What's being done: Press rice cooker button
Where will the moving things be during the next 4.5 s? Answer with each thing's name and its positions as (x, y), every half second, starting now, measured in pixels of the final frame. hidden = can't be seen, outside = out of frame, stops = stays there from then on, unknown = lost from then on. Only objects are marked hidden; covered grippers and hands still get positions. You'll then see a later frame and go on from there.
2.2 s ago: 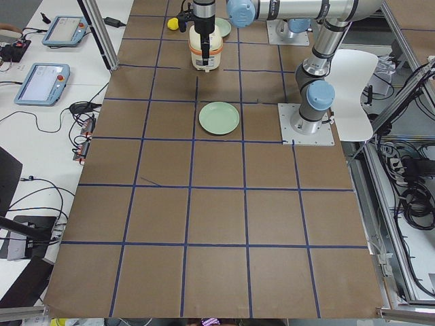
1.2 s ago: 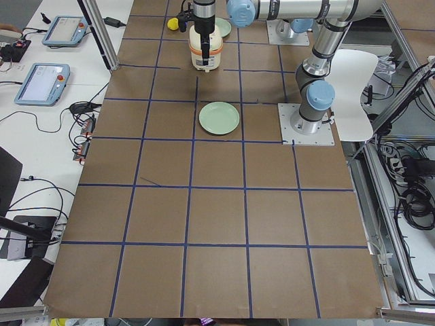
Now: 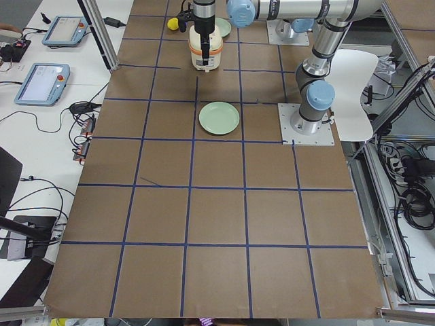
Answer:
white rice cooker lid: (206, 35) (206, 35) (206, 35) (206, 32) (206, 27) (205, 21) stops

